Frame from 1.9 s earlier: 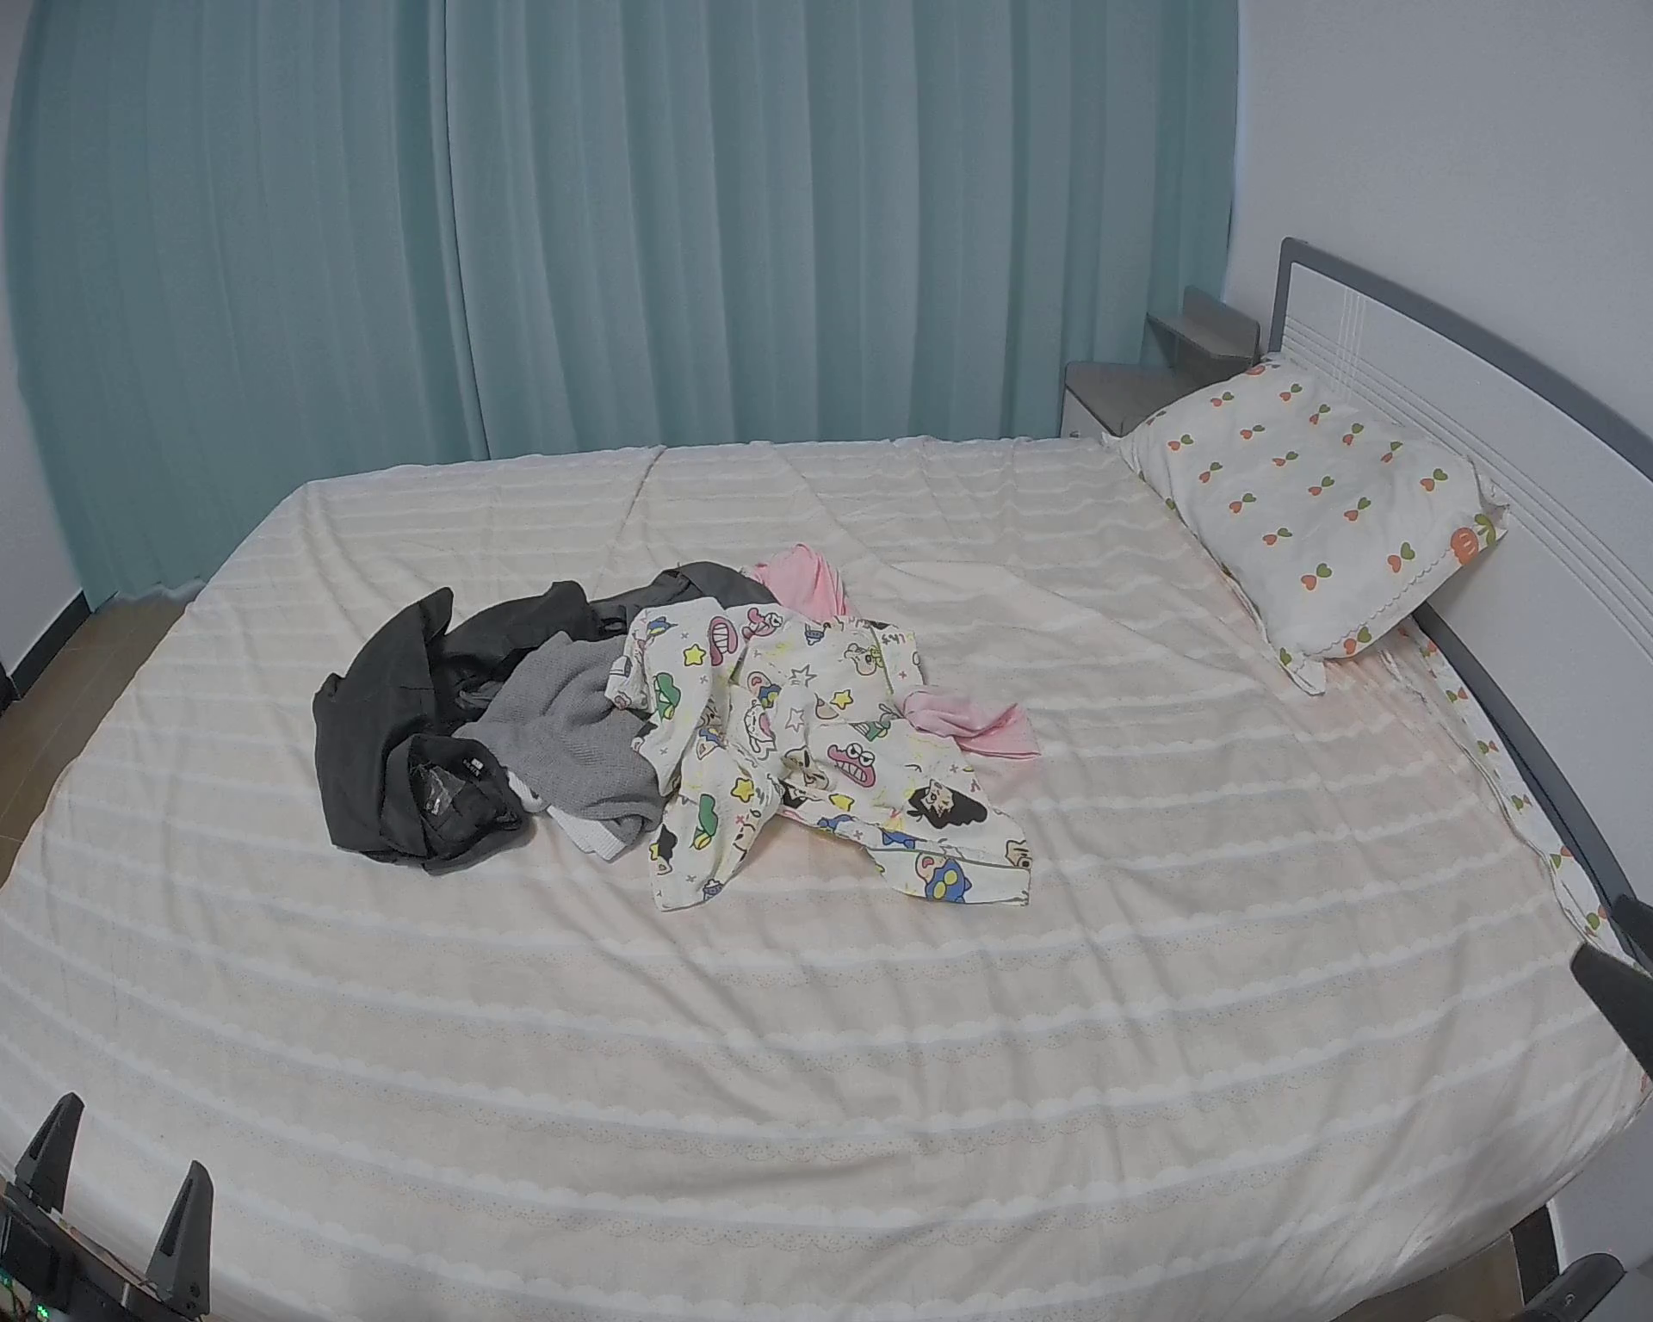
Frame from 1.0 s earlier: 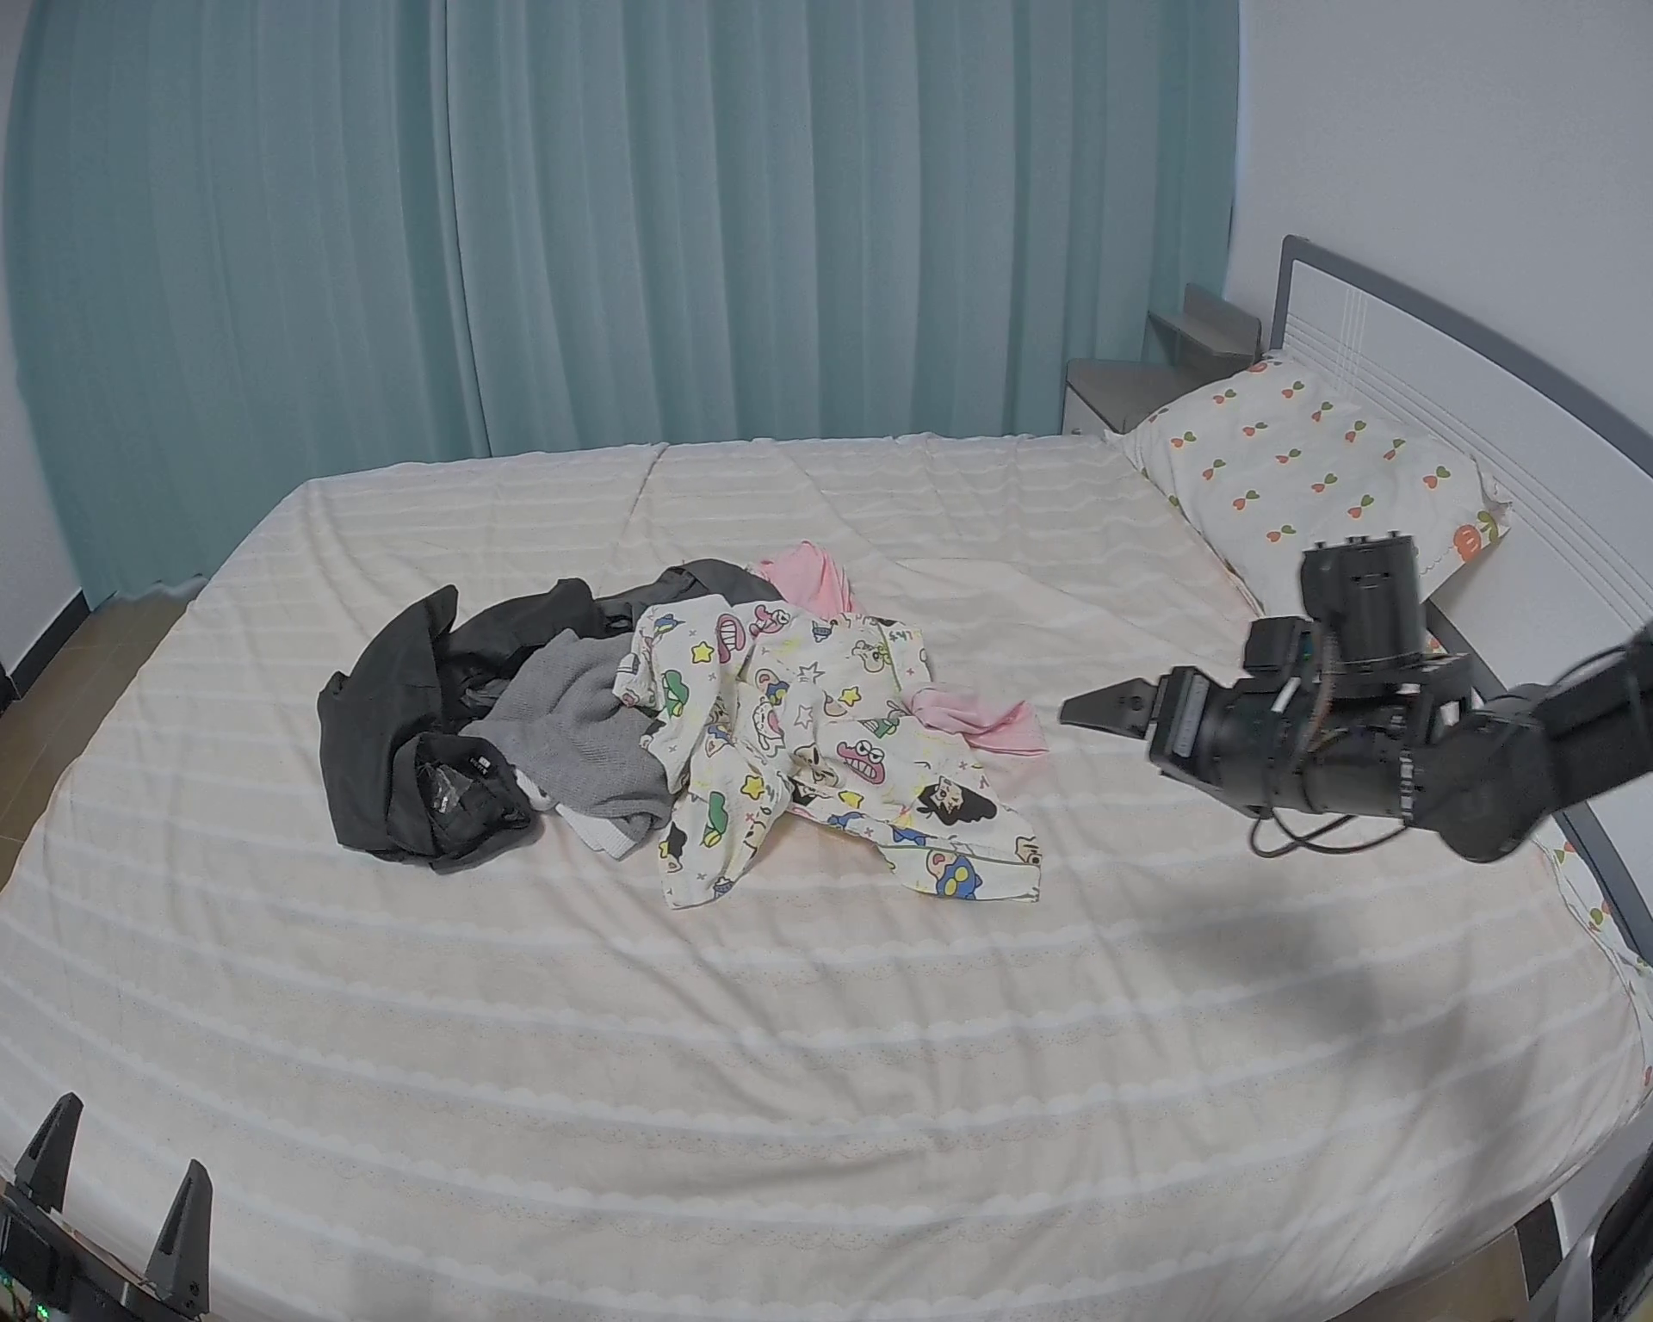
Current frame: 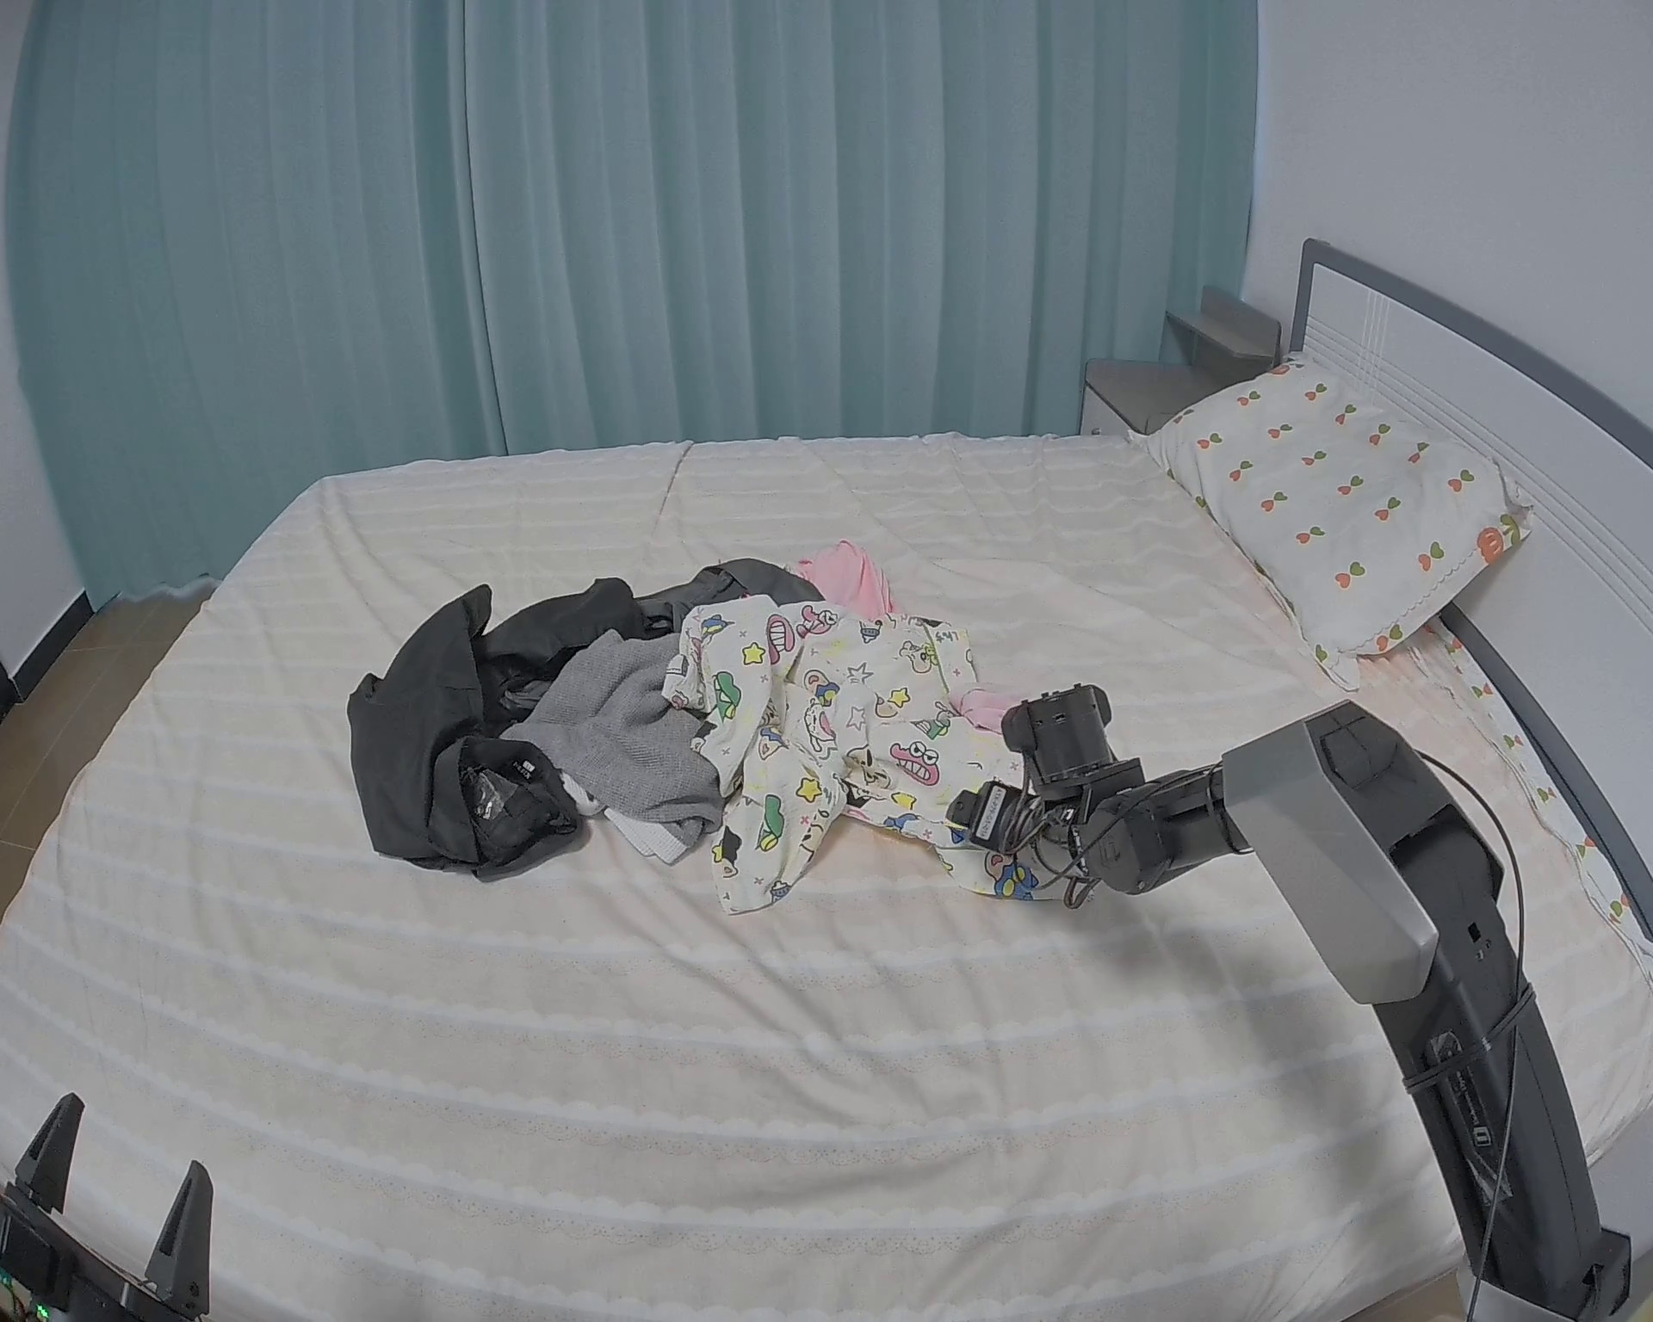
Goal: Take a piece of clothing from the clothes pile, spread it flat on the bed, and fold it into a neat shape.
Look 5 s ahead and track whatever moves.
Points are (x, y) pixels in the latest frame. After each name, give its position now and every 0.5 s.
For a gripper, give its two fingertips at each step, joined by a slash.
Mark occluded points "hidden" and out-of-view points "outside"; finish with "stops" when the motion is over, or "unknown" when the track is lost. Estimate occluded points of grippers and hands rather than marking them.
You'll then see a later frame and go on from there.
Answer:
cartoon-print pajama shirt: (855, 738) (855, 738) (853, 743) (885, 789) (894, 805) (894, 806) (894, 806) (894, 806) (894, 814) (894, 825) (894, 835)
robot's left gripper: (81, 1102)/(198, 1166) (81, 1102)/(198, 1166) (81, 1102)/(199, 1166) (81, 1101)/(199, 1166) (81, 1101)/(199, 1166) (81, 1101)/(199, 1166) (81, 1101)/(199, 1166) (81, 1101)/(199, 1166) (81, 1101)/(199, 1166) (81, 1100)/(199, 1166) (48, 1061)/(158, 1133)
robot's right gripper: (958, 813)/(1051, 849) (985, 854)/(995, 857) (992, 883)/(997, 884) (1049, 1021)/(1054, 1021) (1012, 999)/(1110, 1000) (1047, 986)/(1136, 986) (1020, 995)/(1105, 993) (987, 1023)/(1073, 1003) (1030, 1021)/(1035, 1019) (1046, 1022)/(1050, 1021) (1095, 958)/(1098, 956)

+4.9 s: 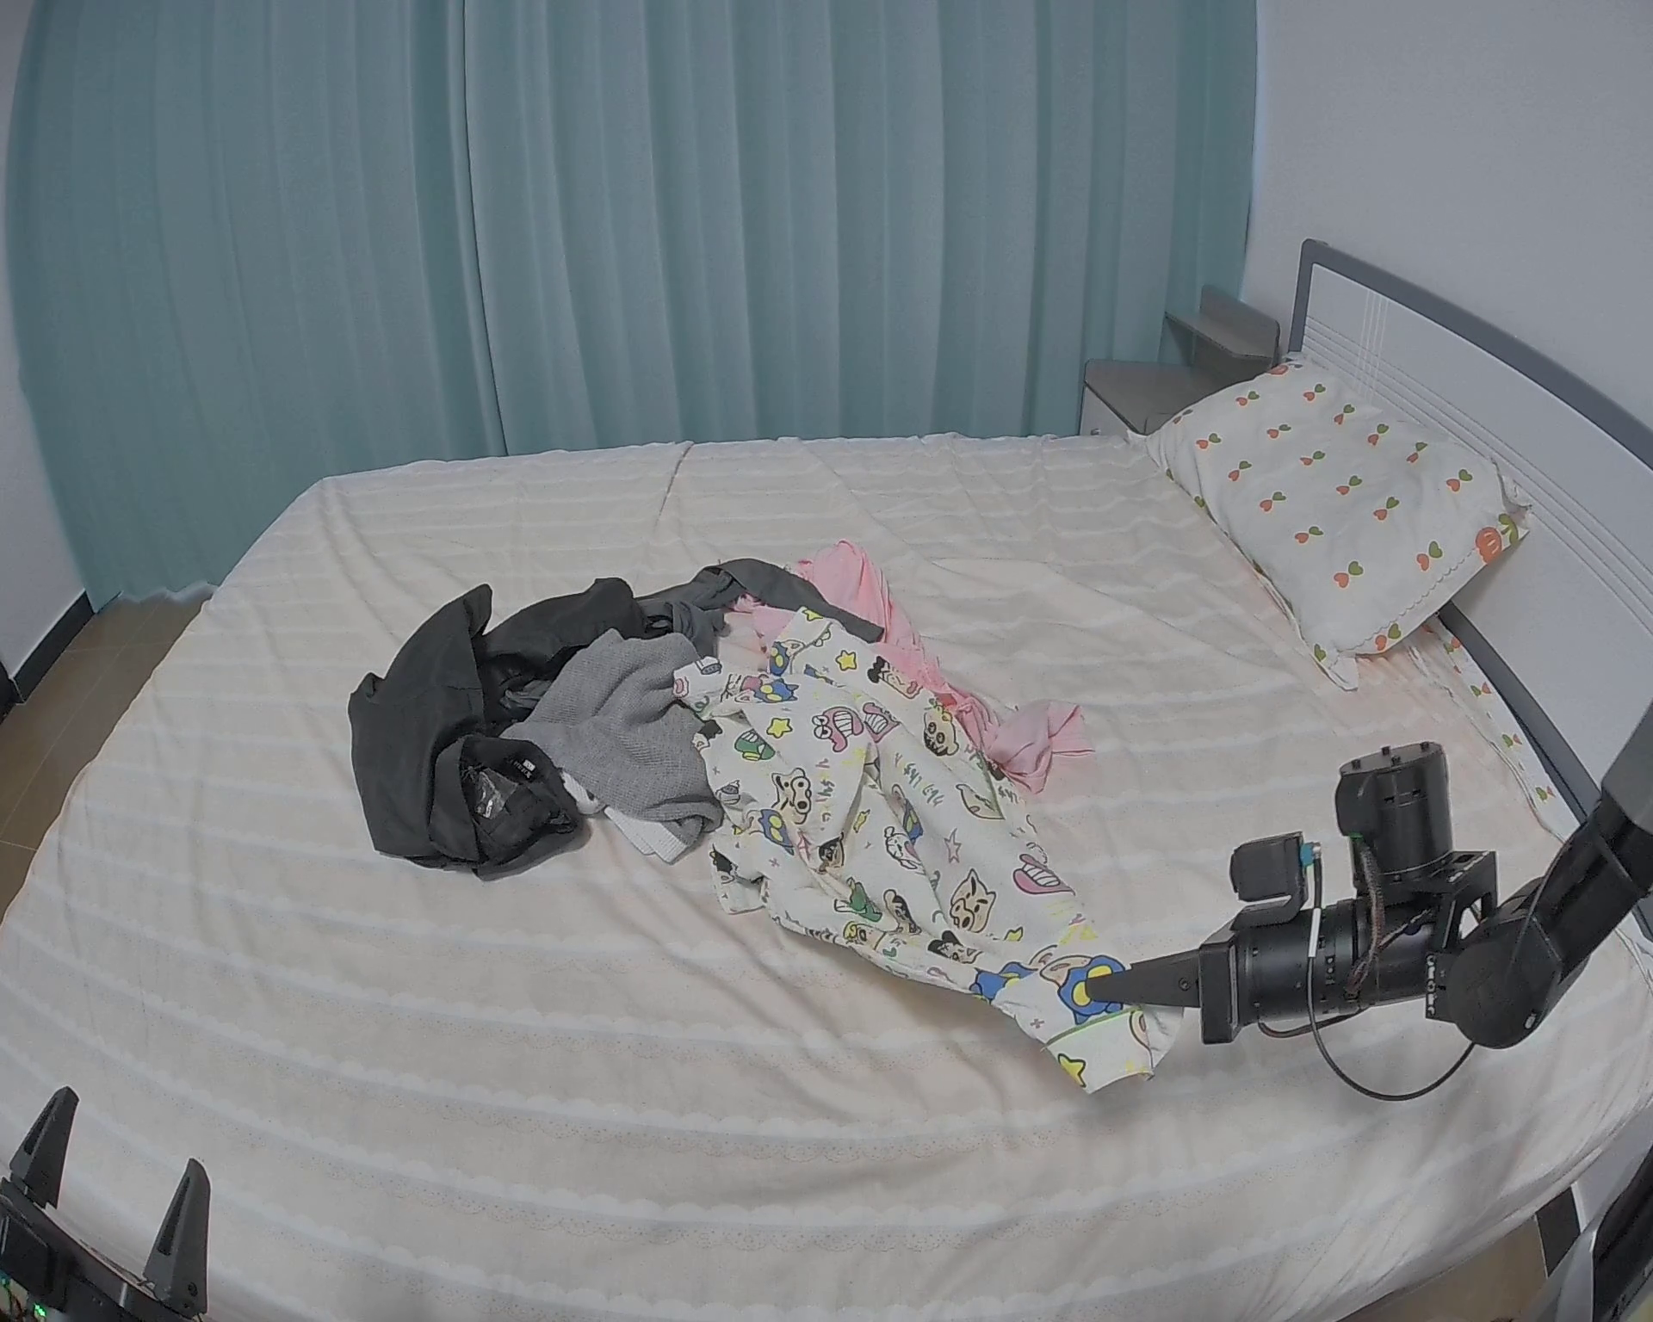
cartoon-print pajama shirt: (894, 834) (894, 837) (873, 824) (873, 826) (862, 804) (867, 805) (906, 842) (949, 870) (943, 804) (937, 739) (942, 724)
robot's left gripper: (69, 1088)/(186, 1156) (107, 931)/(219, 1032) (367, 856)/(498, 936) (619, 936)/(748, 1001) (699, 1020)/(823, 1063) (718, 1047)/(799, 1075) (715, 1049)/(720, 1051) (561, 779)/(566, 778) (509, 576)/(514, 573) (507, 595)/(513, 593) (508, 651)/(514, 648)
robot's right gripper: (1093, 974)/(1096, 972) (1058, 901)/(1061, 900) (998, 807)/(1000, 807) (909, 590)/(911, 594) (849, 411)/(851, 419) (881, 420)/(883, 427) (1000, 469)/(1002, 475) (1149, 535)/(1151, 540) (1192, 361)/(1195, 366) (1209, 374)/(1211, 380) (1254, 377)/(1256, 383)

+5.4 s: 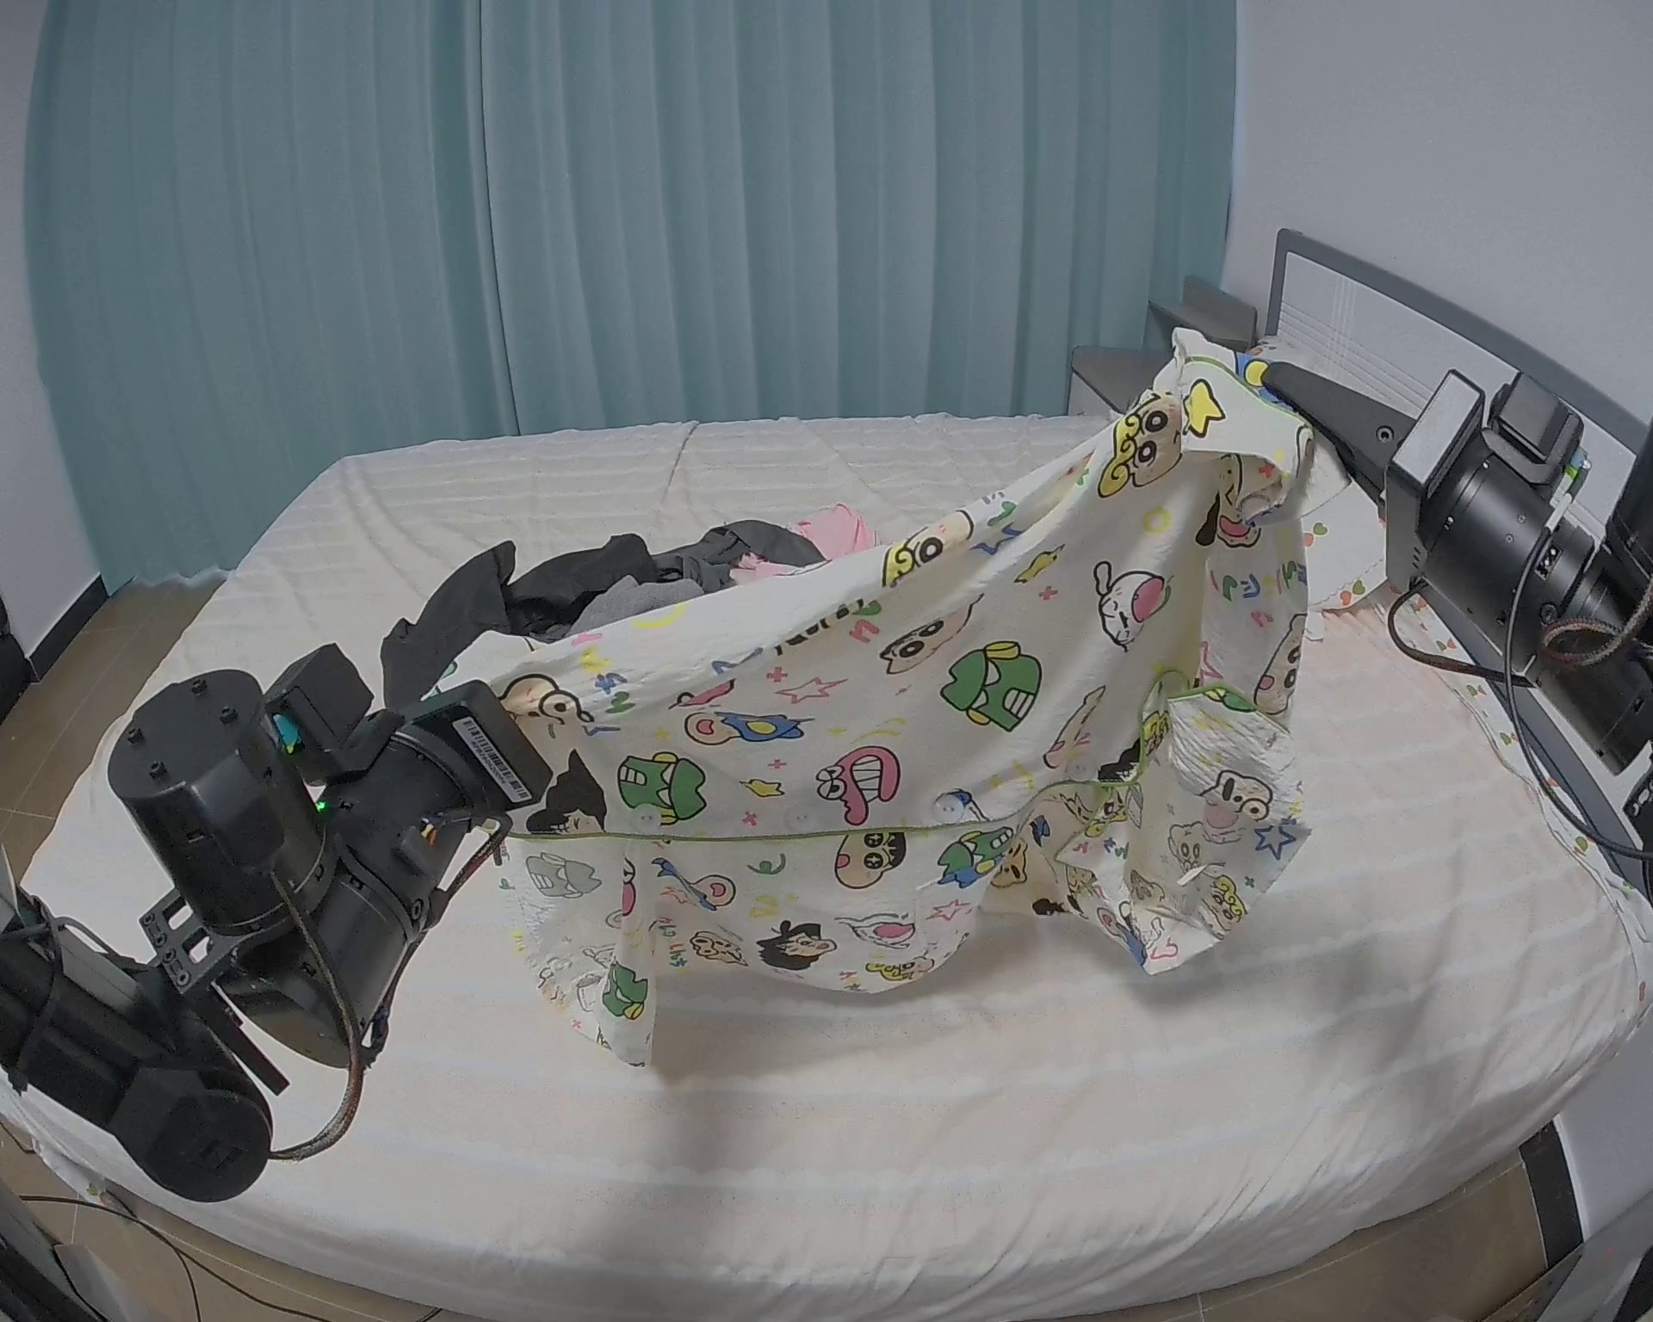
cartoon-print pajama shirt: (950, 738) (943, 760) (935, 782) (934, 793) (943, 789) (955, 783) (976, 775) (976, 811) (974, 855) (971, 904) (976, 873)
robot's left gripper: (491, 660)/(497, 658) (497, 664)/(502, 661) (503, 664)/(509, 662) (515, 663)/(521, 660) (509, 674)/(514, 671) (484, 680)/(490, 677) (392, 627)/(397, 623) (344, 677)/(349, 674) (372, 696)/(377, 693) (387, 736)/(392, 734) (466, 767)/(472, 765)
robot's right gripper: (1278, 370)/(1280, 376) (1283, 414)/(1284, 420) (1279, 424)/(1280, 431) (1276, 444)/(1277, 451) (1276, 468)/(1277, 474) (1339, 440)/(1339, 446) (1446, 394)/(1444, 401) (1496, 437)/(1492, 443) (1601, 488)/(1594, 493) (1511, 486)/(1506, 492) (1339, 506)/(1339, 511)

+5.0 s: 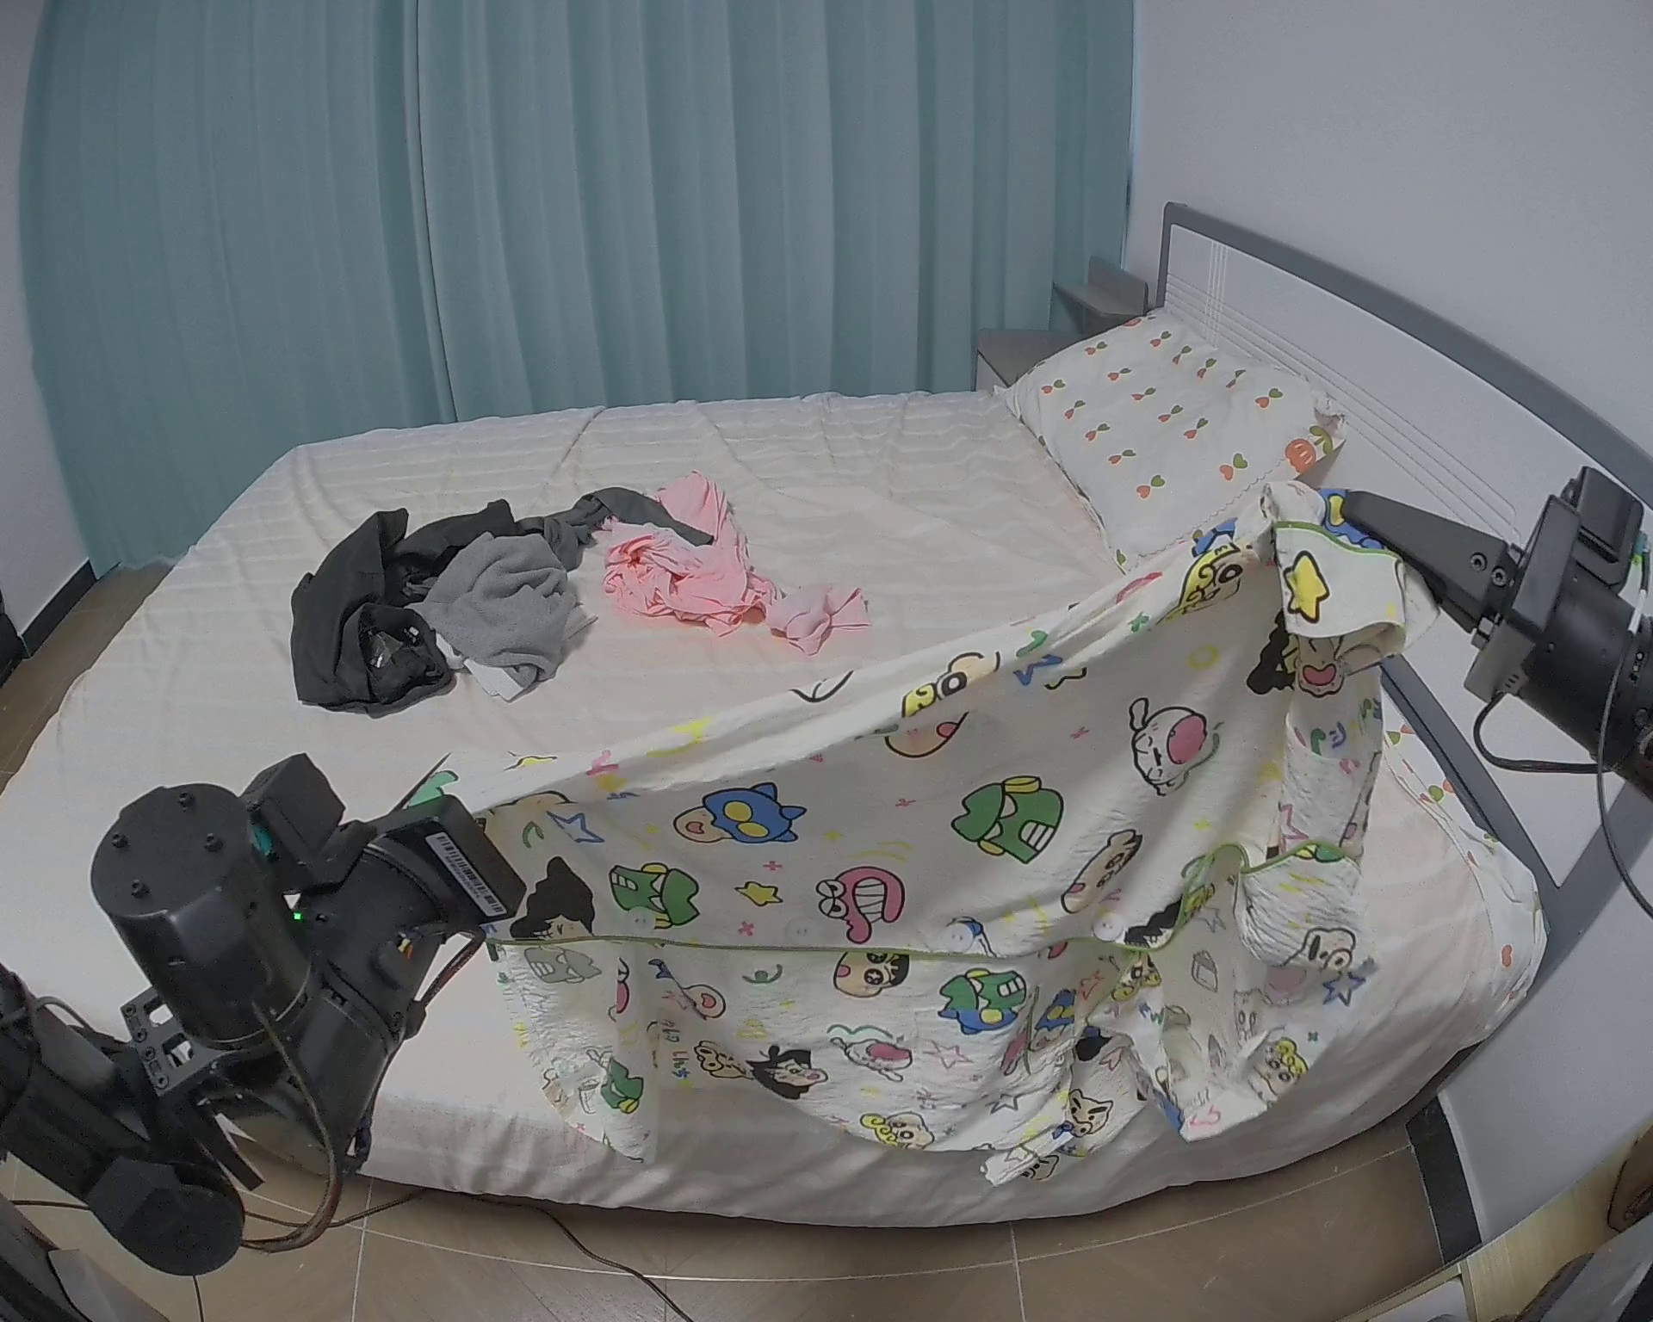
cartoon-print pajama shirt: (976, 873) (946, 903) (924, 950) (907, 985) (895, 1000) (885, 1011) stops
robot's left gripper: (466, 767)/(472, 765) (507, 756)/(512, 753) (553, 779)/(558, 777) (567, 794)/(572, 792) (519, 812)/(600, 779) (446, 802)/(537, 755) (419, 845)/(508, 785) (457, 933)/(535, 845) stops
robot's right gripper: (1339, 506)/(1339, 511) (1264, 548)/(1266, 552) (1212, 592)/(1215, 595) (1177, 648)/(1180, 651) (1104, 656)/(1152, 707) (1157, 680)/(1202, 743) (1205, 839)/(1260, 885) (1190, 962)/(1254, 982) (1169, 992)/(1233, 1006) (1177, 993)/(1200, 1001) (1203, 979)/(1206, 980)

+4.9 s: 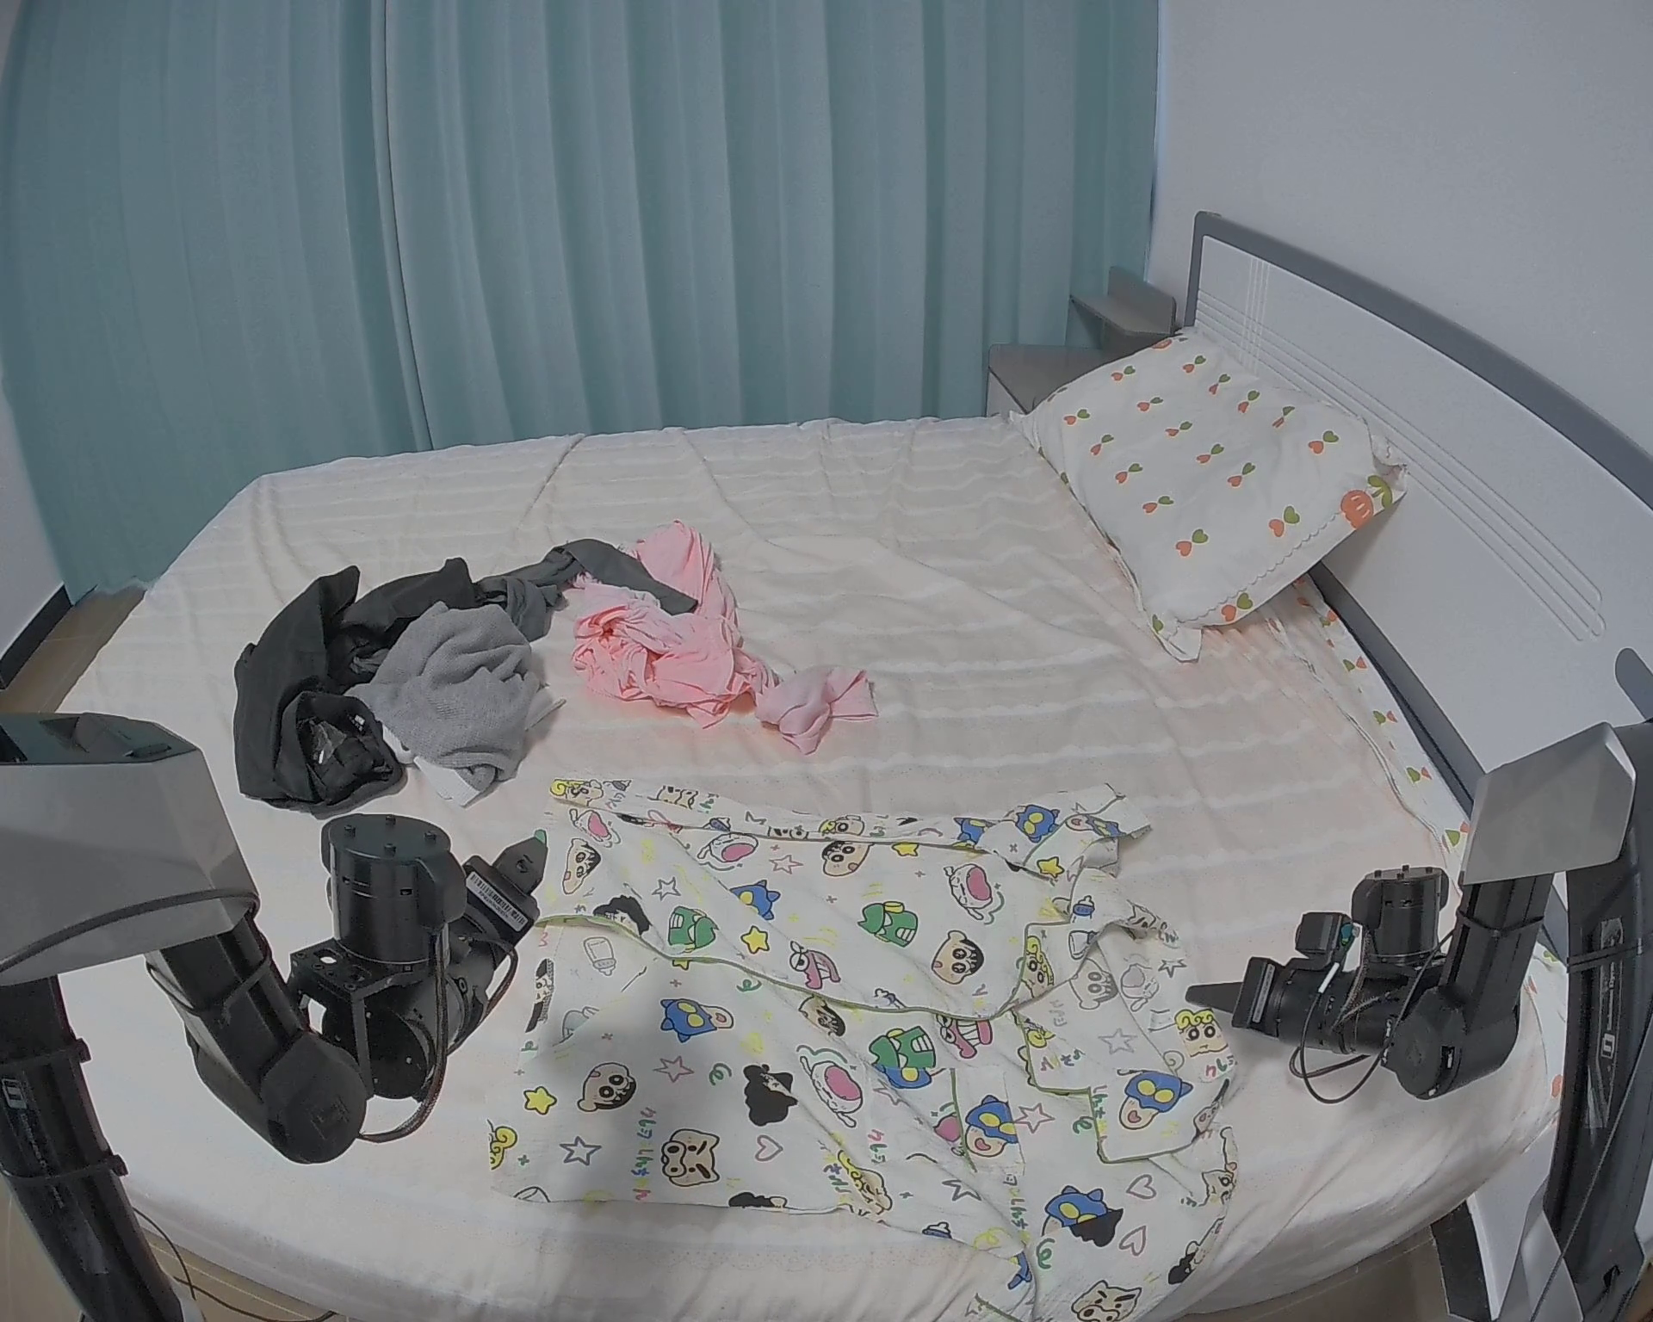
cartoon-print pajama shirt: (878, 1017) (891, 1016) (904, 1015) (914, 1013) (914, 1001) (907, 950) (900, 905) stops
robot's left gripper: (458, 943)/(534, 853) (456, 944)/(533, 854) (456, 949)/(532, 860) (458, 956)/(535, 867) (460, 953)/(533, 864) (464, 964)/(538, 876) (466, 969)/(541, 882) (468, 974)/(544, 888) (469, 975)/(545, 890) (460, 979)/(543, 901) (438, 1030)/(525, 961)
robot's right gripper: (1195, 987)/(1198, 988) (1274, 910)/(1276, 912) (1310, 896)/(1312, 897) (1328, 870)/(1340, 879) (1283, 881)/(1340, 918) (1248, 998)/(1312, 1008) (1174, 1062)/(1246, 1059) (1135, 1075)/(1211, 1065) (1122, 1071)/(1196, 1061) (1171, 1067)/(1175, 1066) (1209, 1088)/(1213, 1087)

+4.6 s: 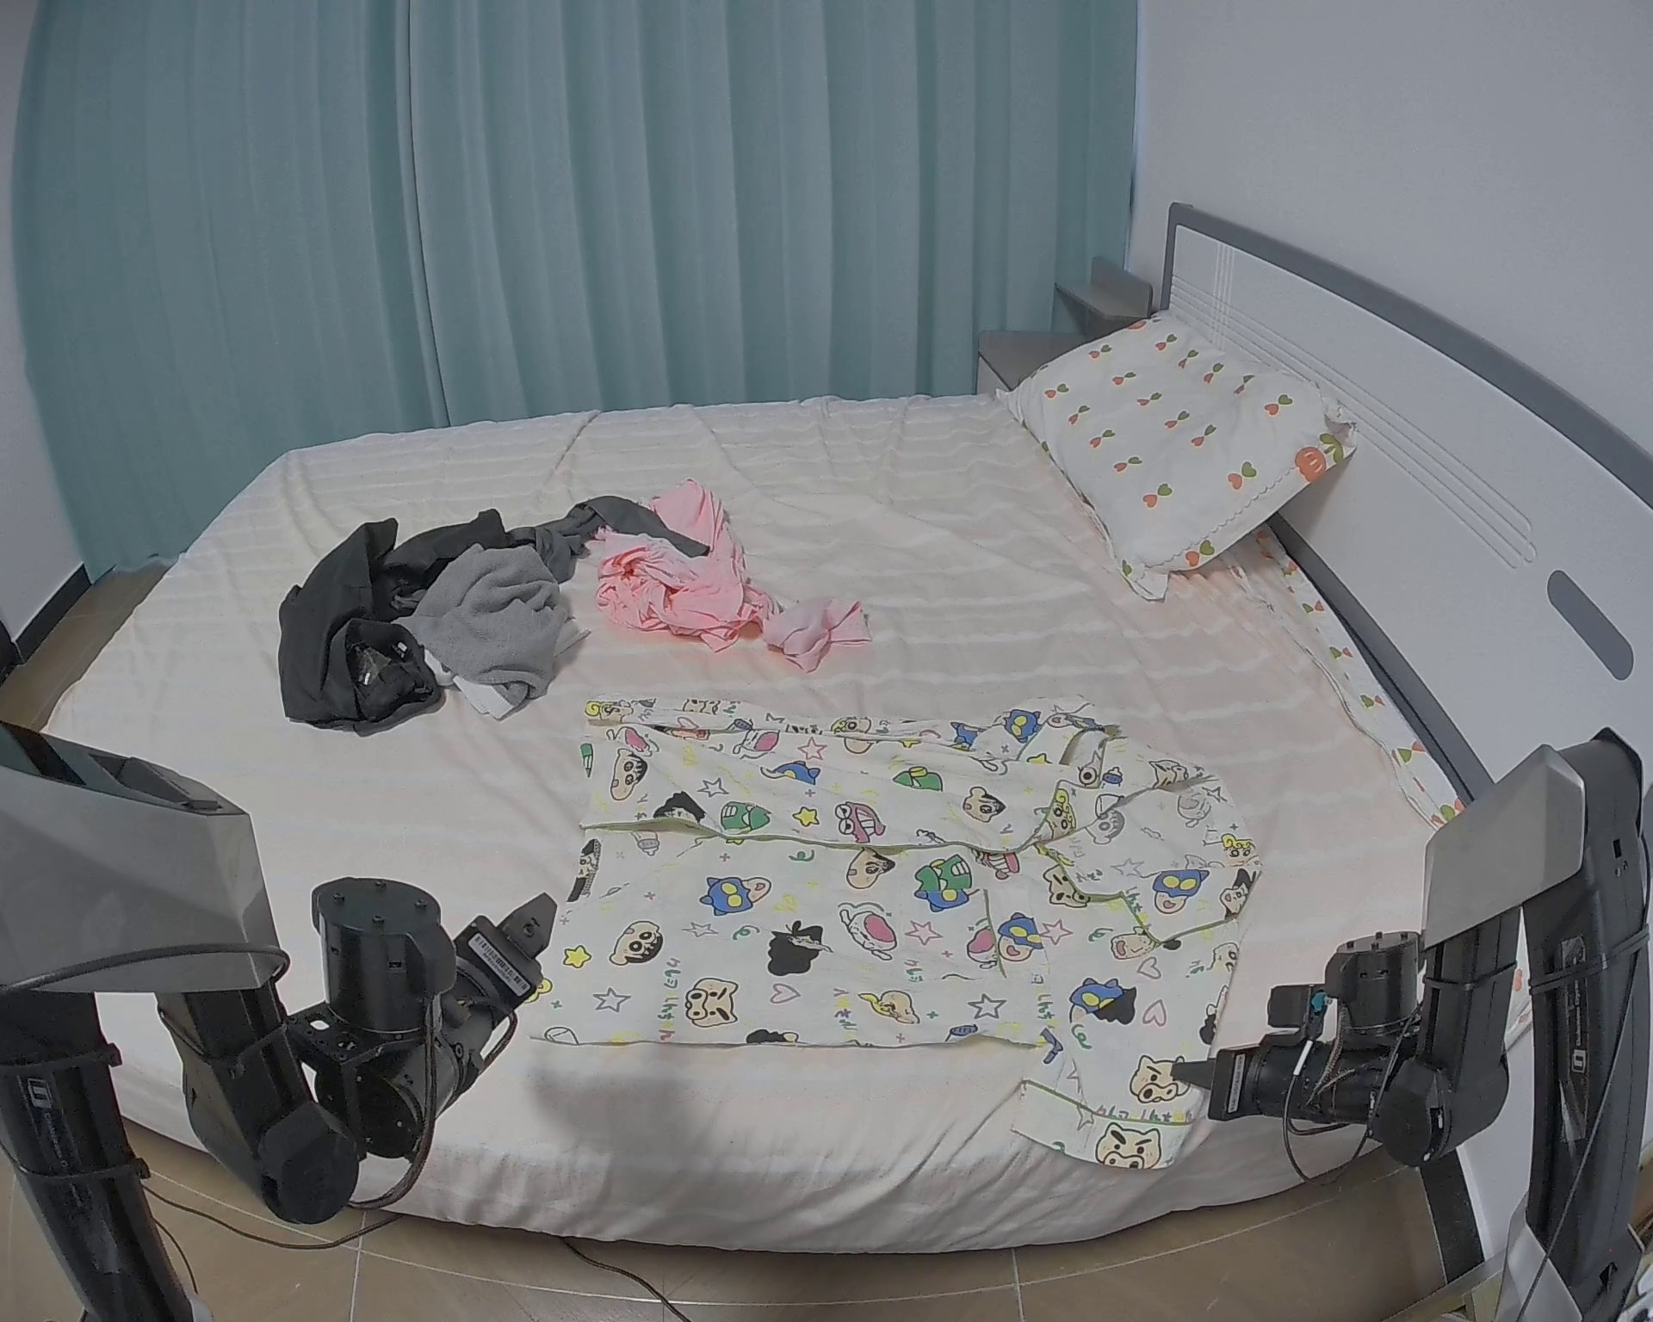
robot's left gripper: (455, 990)/(541, 915) (436, 1029)/(521, 960) (449, 1027)/(536, 972) (482, 1017)/(575, 979) (527, 1023)/(624, 990) (569, 1019)/(574, 1017) (547, 1020)/(551, 1018) (550, 1020)/(554, 1018) (550, 1024)/(554, 1022) (545, 1033)/(550, 1032) (533, 1060)/(538, 1059)
robot's right gripper: (1181, 1066)/(1185, 1065) (1209, 1087)/(1212, 1086) (1195, 1082)/(1198, 1081) (1186, 1085)/(1190, 1085) (1183, 1093)/(1187, 1092) (1178, 1099)/(1182, 1098) (1165, 1111)/(1169, 1110) (1140, 1102)/(1214, 1086) (1111, 1087)/(1186, 1066) (1137, 1075)/(1141, 1074) (1160, 1083)/(1163, 1082)

